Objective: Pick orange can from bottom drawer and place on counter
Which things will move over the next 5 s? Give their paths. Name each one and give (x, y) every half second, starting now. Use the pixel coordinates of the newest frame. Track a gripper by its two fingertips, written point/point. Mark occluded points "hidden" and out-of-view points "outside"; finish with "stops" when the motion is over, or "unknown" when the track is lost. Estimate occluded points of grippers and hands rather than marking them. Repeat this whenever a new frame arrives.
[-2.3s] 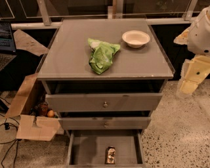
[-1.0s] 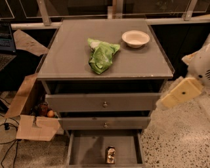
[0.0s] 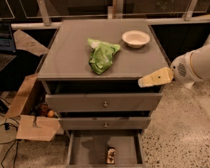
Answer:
robot gripper: (139, 83)/(164, 72) (137, 84)/(160, 74) (131, 85)/(154, 83) (125, 88)/(148, 88) (122, 90)/(145, 91) (120, 91)/(144, 92) (115, 100)/(138, 101) (108, 112)/(132, 115) (104, 124)/(129, 130) (104, 126)/(129, 132) (102, 129)/(127, 135)

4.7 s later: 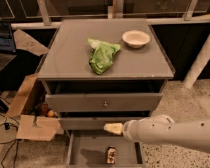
robot gripper: (104, 127)/(130, 133) (101, 130)/(125, 137) (97, 134)/(121, 142) (95, 142)/(121, 152) (94, 146)/(121, 155) (94, 147)/(121, 157) (95, 149)/(121, 160) (99, 150)/(123, 161) (100, 150)/(123, 161) (99, 148)/(121, 160) (97, 148)/(119, 160)

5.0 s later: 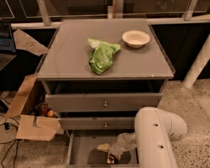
orange can: (111, 155) (110, 155) (107, 154) (107, 154) (107, 154) (109, 154) (112, 155) (115, 156) (115, 154) (114, 155) (114, 156)
robot gripper: (97, 148)/(119, 160) (98, 149)/(117, 159) (102, 152)/(112, 157) (103, 152)/(111, 157) (103, 153)/(111, 157) (104, 153)/(112, 157) (107, 154)/(114, 157) (110, 154)/(116, 157) (111, 152)/(116, 155) (110, 155)/(115, 155) (109, 157)/(115, 155)

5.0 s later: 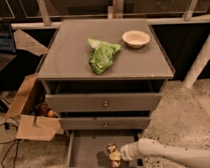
orange can: (114, 156) (114, 155) (115, 153) (114, 153) (113, 153) (109, 144) (103, 131) (99, 114) (100, 103) (104, 96) (113, 83)
robot gripper: (109, 157)/(115, 155) (110, 157)/(116, 153) (110, 157)/(118, 148) (109, 160)/(118, 148) (109, 161)/(117, 147) (105, 153)/(113, 137) (99, 141)/(106, 123) (95, 125)/(100, 105) (96, 115)/(101, 94) (101, 108)/(105, 87) (110, 94)/(114, 73)

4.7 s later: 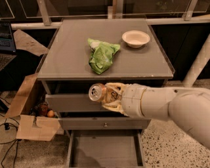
orange can: (106, 94) (116, 77) (123, 64) (127, 52) (132, 40) (134, 44) (135, 49) (136, 53) (135, 55) (135, 57) (134, 61)
robot gripper: (102, 105)/(106, 84) (114, 89)/(117, 68) (121, 76)/(124, 55) (125, 64)/(128, 43) (130, 52)/(133, 31) (131, 56)/(135, 37) (133, 59)/(138, 42) (133, 63)/(139, 46) (132, 65)/(138, 49) (131, 67)/(138, 49) (128, 74)/(138, 50)

